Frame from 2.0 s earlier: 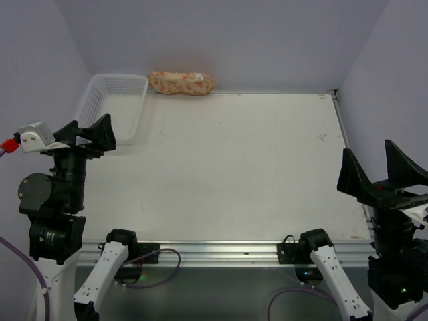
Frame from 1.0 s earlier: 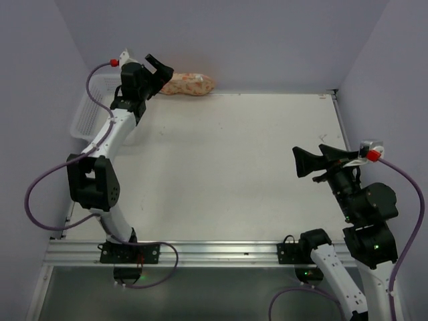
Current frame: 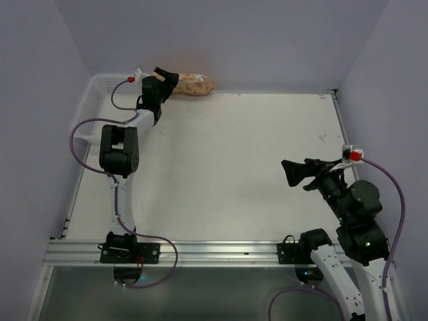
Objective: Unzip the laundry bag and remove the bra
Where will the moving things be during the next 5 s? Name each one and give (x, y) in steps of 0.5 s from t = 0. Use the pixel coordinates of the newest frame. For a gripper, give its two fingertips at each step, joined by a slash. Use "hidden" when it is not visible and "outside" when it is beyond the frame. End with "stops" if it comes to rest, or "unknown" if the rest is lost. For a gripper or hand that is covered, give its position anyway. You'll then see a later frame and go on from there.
peach floral laundry bag: (181, 84) (181, 84) (181, 83) (190, 89) (251, 128) (238, 198) (237, 199) (230, 193) (222, 186) (221, 185) (223, 181)
robot's left gripper: (168, 88)/(177, 74) (171, 87)/(177, 75) (175, 80)/(175, 79) (185, 84)/(185, 84) (246, 125)/(246, 124) (208, 175)/(219, 168) (199, 180)/(214, 176) (183, 175)/(198, 170) (188, 194)/(201, 186) (202, 209)/(216, 201) (217, 208)/(225, 202)
robot's right gripper: (284, 161)/(305, 159) (278, 165)/(298, 163) (271, 162)/(290, 159) (273, 161)/(292, 158) (282, 168)/(302, 164) (264, 174)/(282, 174) (246, 191)/(264, 195) (217, 147)/(234, 149) (230, 145)/(248, 144) (245, 173)/(263, 174) (247, 176)/(263, 176)

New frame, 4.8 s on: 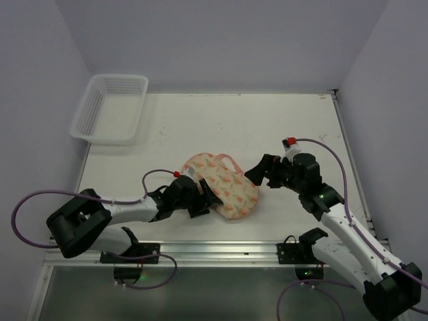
peach floral laundry bag: (221, 185) (225, 173) (226, 166) (225, 166) (224, 166) (224, 165) (222, 165) (236, 161) (233, 155) (229, 152) (228, 153)
robot's left gripper: (210, 210)/(222, 203) (230, 191)/(230, 191) (235, 175)/(235, 175) (234, 176)/(234, 176) (233, 174)/(233, 174) (233, 172)/(233, 172) (225, 174)/(225, 174) (228, 178)/(228, 178) (204, 176)/(218, 169) (214, 180)/(223, 173) (212, 174)/(212, 174)
robot's right gripper: (246, 173)/(263, 174) (248, 182)/(264, 182) (243, 194)/(254, 193) (238, 189)/(247, 188) (236, 189)/(244, 188) (239, 185)/(240, 185) (248, 185)/(248, 185) (250, 194)/(250, 194) (229, 185)/(229, 185) (220, 184)/(220, 184) (238, 186)/(238, 186)

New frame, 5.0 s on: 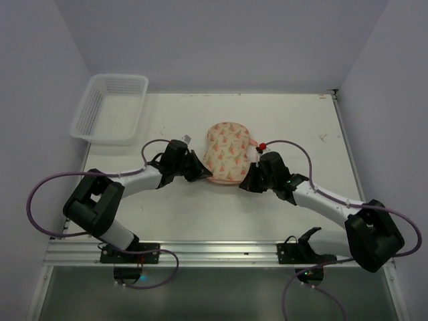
peach floral laundry bag: (228, 153) (238, 153) (236, 158) (231, 163) (223, 164) (222, 158) (222, 153) (220, 154) (230, 151) (231, 153) (218, 156)
robot's left gripper: (211, 174)/(211, 174) (197, 157)/(211, 155) (193, 180)/(208, 169) (208, 174)/(208, 174) (188, 173)/(188, 173) (193, 143)/(208, 136) (196, 176)/(210, 165) (212, 176)/(212, 175) (206, 168)/(206, 168) (203, 165)/(203, 165) (182, 160)/(197, 155)
robot's right gripper: (240, 185)/(240, 185) (234, 185)/(234, 185) (212, 180)/(212, 180) (212, 184)/(212, 184) (257, 173)/(257, 173) (239, 185)/(239, 185) (214, 184)/(214, 184) (212, 184)/(212, 184) (247, 183)/(247, 183) (238, 190)/(238, 190) (235, 180)/(253, 180)

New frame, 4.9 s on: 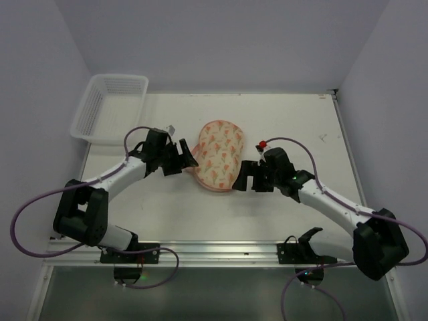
peach floral laundry bag: (218, 156) (218, 156) (218, 156) (218, 156) (218, 154) (223, 155) (232, 159) (237, 160) stops
robot's left gripper: (182, 171)/(197, 165) (193, 141)/(202, 138) (198, 151)/(205, 150) (199, 151)/(199, 151) (207, 139)/(207, 139) (265, 129)/(270, 131) (260, 142)/(281, 148) (234, 142)/(254, 145) (215, 147)/(235, 148) (217, 147)/(235, 149) (220, 150)/(222, 150)
robot's right gripper: (233, 186)/(251, 187) (241, 167)/(260, 166) (242, 168)/(261, 167) (242, 168)/(261, 169) (247, 165)/(266, 165) (270, 158)/(289, 159) (294, 161)/(312, 165) (289, 161)/(308, 166) (270, 169)/(289, 173) (267, 171)/(285, 175) (266, 171)/(284, 175)

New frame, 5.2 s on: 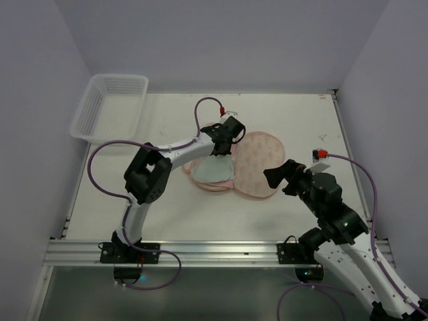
pale green bra: (214, 156) (216, 142) (182, 97) (214, 119) (226, 154) (225, 169) (225, 170) (225, 170) (237, 161) (243, 129) (188, 98)
pink bra: (214, 159) (214, 159) (199, 139) (206, 144) (208, 149) (209, 148) (209, 148) (209, 148) (209, 146) stops
robot's left gripper: (221, 149)/(221, 149) (215, 131)/(215, 131) (181, 88)/(181, 88) (223, 117)/(223, 117) (229, 152)/(229, 152) (242, 161)/(256, 169) (246, 161)/(258, 170) (245, 165)/(245, 165) (257, 149)/(257, 149) (256, 123)/(256, 123) (183, 64)/(183, 64)
robot's right gripper: (266, 171)/(284, 175) (266, 170)/(284, 175) (265, 169)/(284, 173) (263, 168)/(282, 170) (260, 168)/(279, 171) (268, 172)/(286, 177) (274, 176)/(291, 182) (274, 177)/(291, 184) (276, 177)/(293, 183) (279, 174)/(296, 182) (279, 172)/(297, 179)

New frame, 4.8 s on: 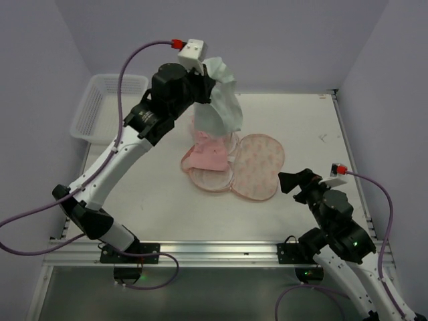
pale green bra: (217, 99) (130, 96) (111, 107) (116, 116) stops
pink bra: (208, 143) (208, 143) (208, 143) (208, 143) (208, 143) (208, 143) (207, 143) (212, 129) (160, 109) (96, 82) (83, 75)
robot's left gripper: (215, 81)/(215, 81) (112, 63)/(112, 63) (107, 89)/(107, 89) (110, 97)/(128, 98) (148, 80)/(171, 78) (209, 119)/(229, 125) (218, 132)/(220, 133) (219, 118)/(219, 118) (148, 82)/(148, 82) (89, 57)/(90, 57) (80, 58)/(81, 58)
robot's right gripper: (281, 173)/(298, 180) (269, 170)/(288, 174) (256, 167)/(276, 169) (254, 164)/(273, 165) (257, 161)/(277, 163) (263, 168)/(282, 171) (268, 175)/(286, 179) (269, 177)/(286, 180) (268, 176)/(286, 180) (260, 170)/(279, 173) (256, 164)/(276, 166)

